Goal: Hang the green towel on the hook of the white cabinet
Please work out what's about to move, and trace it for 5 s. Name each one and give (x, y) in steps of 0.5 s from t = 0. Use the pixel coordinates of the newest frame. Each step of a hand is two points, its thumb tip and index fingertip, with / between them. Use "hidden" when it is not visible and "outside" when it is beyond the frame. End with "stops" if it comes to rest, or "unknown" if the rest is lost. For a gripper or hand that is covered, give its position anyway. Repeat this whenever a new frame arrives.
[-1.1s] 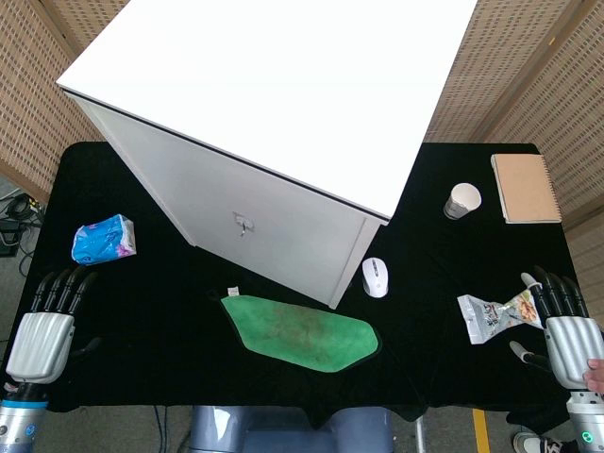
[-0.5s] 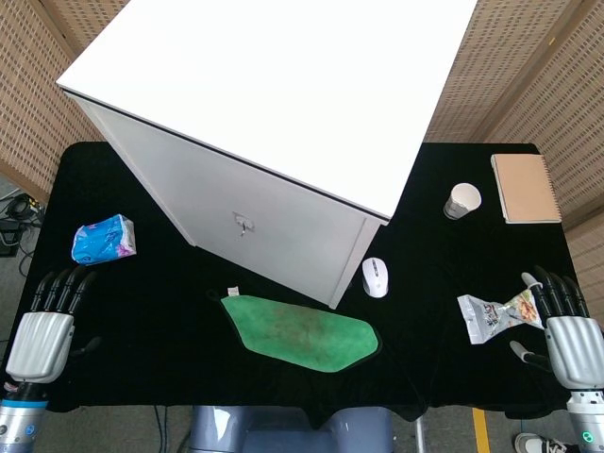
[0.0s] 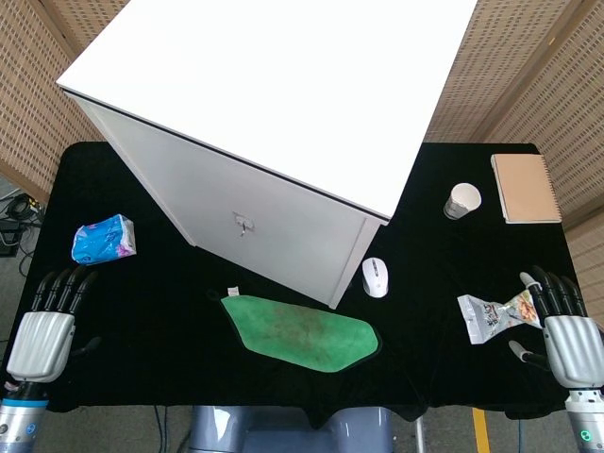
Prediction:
green towel: (302, 331) (302, 331) (302, 331) (302, 331) (302, 331) (302, 331) (303, 333) (294, 331) (279, 321) (275, 308) (282, 307)
left robot hand: (99, 340)/(96, 273) (122, 335)/(126, 277) (176, 328)/(189, 284) (219, 324)/(237, 292) (237, 320)/(256, 298) (243, 313)/(258, 296) (246, 306)/(257, 298) (238, 300)/(248, 300) (236, 287)/(250, 291) (252, 275)/(267, 284) (263, 271)/(278, 281)
right robot hand: (512, 343)/(522, 274) (513, 343)/(526, 274) (517, 342)/(532, 272) (520, 340)/(538, 270) (522, 338)/(542, 269) stops

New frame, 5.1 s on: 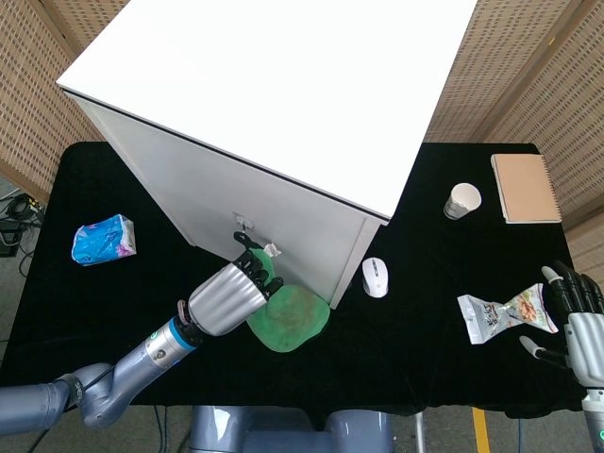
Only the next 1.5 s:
left robot hand: (265, 271)/(280, 280) (264, 270)/(280, 274) (261, 285)/(280, 273) (240, 304)/(262, 286)

